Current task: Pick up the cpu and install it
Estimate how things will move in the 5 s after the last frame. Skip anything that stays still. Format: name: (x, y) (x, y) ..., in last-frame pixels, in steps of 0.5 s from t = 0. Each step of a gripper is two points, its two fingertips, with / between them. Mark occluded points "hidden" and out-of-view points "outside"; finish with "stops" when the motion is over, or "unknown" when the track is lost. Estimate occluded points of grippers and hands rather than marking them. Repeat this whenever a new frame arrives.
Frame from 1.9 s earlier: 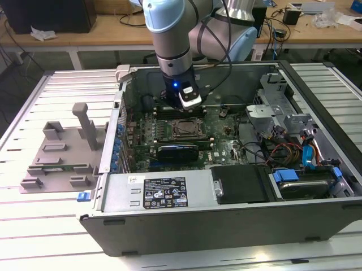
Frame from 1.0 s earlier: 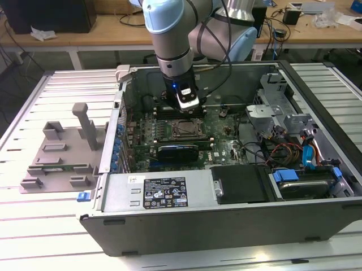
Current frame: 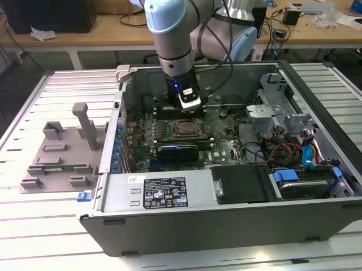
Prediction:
gripper: (190, 117)/(190, 117) (190, 115)/(190, 115) (190, 115)/(190, 115) (190, 117)/(190, 117) (190, 112)/(190, 112) (191, 111)/(190, 111) (190, 111)/(190, 111) (187, 113)/(187, 113) (183, 115)/(183, 115) stops

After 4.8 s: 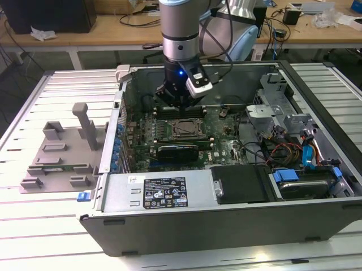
gripper: (182, 117)/(182, 117) (183, 117)/(183, 117) (186, 117)/(186, 117) (187, 120)/(186, 120) (187, 123)/(187, 123) (187, 122)/(187, 122) (187, 120)/(187, 120) (187, 119)/(187, 119) (187, 119)/(187, 119) (187, 120)/(187, 120) (187, 124)/(187, 124)

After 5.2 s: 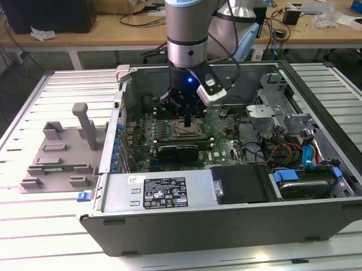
gripper: (187, 125)/(187, 125) (187, 128)/(187, 128) (186, 130)/(185, 130) (184, 132)/(184, 132) (179, 133)/(179, 133) (176, 135)/(176, 135) (175, 137)/(175, 137) stops

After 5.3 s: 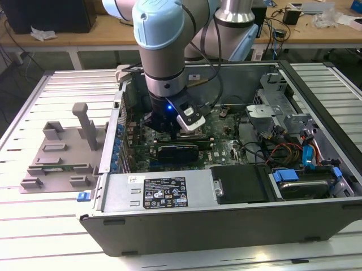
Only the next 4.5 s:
gripper: (174, 138)/(173, 138) (173, 136)/(172, 136) (172, 135)/(172, 135) (172, 135)/(172, 135) (172, 135)/(172, 135) (172, 130)/(172, 130) (176, 130)/(175, 130) (177, 131)/(177, 131) stops

